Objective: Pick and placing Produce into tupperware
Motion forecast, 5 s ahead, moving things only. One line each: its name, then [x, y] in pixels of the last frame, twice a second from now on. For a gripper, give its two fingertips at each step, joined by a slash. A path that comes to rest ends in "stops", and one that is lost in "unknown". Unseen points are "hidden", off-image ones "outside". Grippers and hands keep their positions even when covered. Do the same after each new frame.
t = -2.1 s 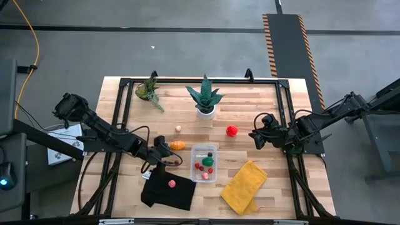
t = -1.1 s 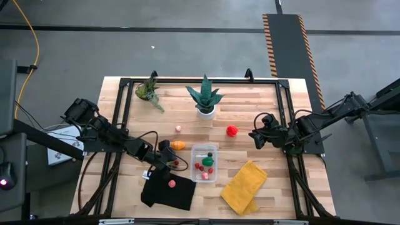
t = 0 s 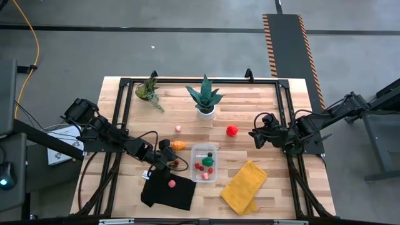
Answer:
dark red berry: [176, 163] [176, 163] [176, 164] hidden hidden hidden hidden hidden hidden [200, 157] [200, 160]
robot's left gripper: [177, 159]/[177, 166] [176, 160]/[176, 167] [176, 160]/[177, 167] [176, 163]/[176, 166] [178, 165]/[178, 168] [179, 160]/[179, 164] [180, 156]/[180, 160] [185, 154]/[185, 158] [196, 151]/[195, 155] [201, 156]/[201, 159] [202, 157]/[202, 160]

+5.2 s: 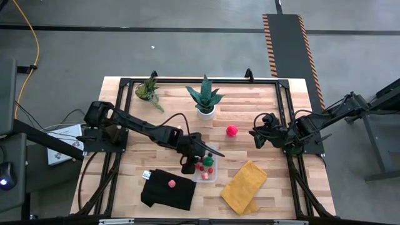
dark red berry: [201, 161] [201, 165] [200, 170] stops
robot's left gripper: [203, 158]/[202, 161] [205, 156]/[204, 162] [203, 153]/[202, 159] [187, 141]/[187, 146] [172, 135]/[172, 139] [163, 123]/[165, 127] [170, 127]/[171, 134] [174, 130]/[174, 142] [174, 133]/[175, 145] [176, 136]/[176, 147] [176, 137]/[176, 148]

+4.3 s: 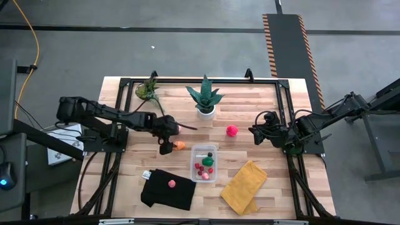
orange toy carrot: [177, 146] [177, 146] [177, 146] [177, 146] [177, 146] [177, 146] [177, 145] [177, 144] [179, 143] [182, 140] [183, 138]

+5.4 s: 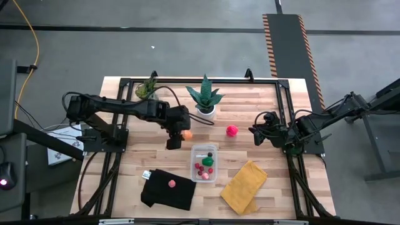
orange toy carrot: [185, 135] [189, 140] [196, 151] [201, 148] [202, 154] [203, 156] [205, 158] [206, 159] [206, 160] [206, 161] [202, 162]
robot's left gripper: [184, 131]/[184, 139] [188, 135]/[188, 143] [195, 146]/[195, 155] [200, 142]/[200, 152] [202, 149]/[201, 158] [204, 152]/[202, 161] [206, 153]/[204, 162] [207, 153]/[204, 162] [206, 155]/[204, 164] stops

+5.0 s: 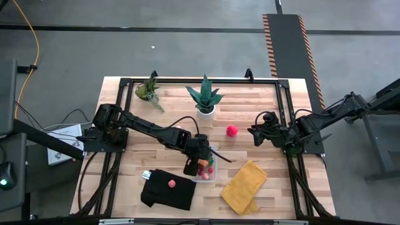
robot's left gripper: [206, 156]/[203, 166] [205, 155]/[203, 165] [202, 152]/[201, 158] [191, 145]/[191, 148] [179, 121]/[179, 123] [167, 117]/[167, 118] [159, 120]/[160, 121] [162, 119]/[163, 121] [165, 117]/[167, 124] [171, 122]/[173, 130] [174, 123]/[176, 132]

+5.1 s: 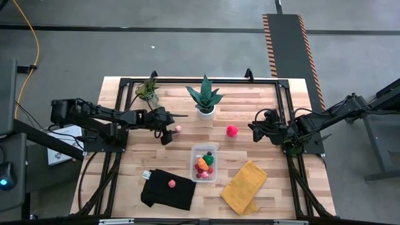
small pale pink fruit: [178, 129] [178, 129] [178, 129] [178, 129] [178, 129] [178, 129] [177, 128] [176, 126] [175, 126] [174, 129] [184, 136]
robot's left gripper: [174, 123]/[177, 132] [177, 122]/[179, 132] [177, 125]/[179, 135] [177, 125]/[179, 133] [178, 127]/[180, 134] [179, 127]/[180, 133] [179, 129]/[180, 133] [178, 125]/[179, 129] [178, 126]/[178, 129] [179, 128]/[177, 131] [186, 135]/[184, 140]

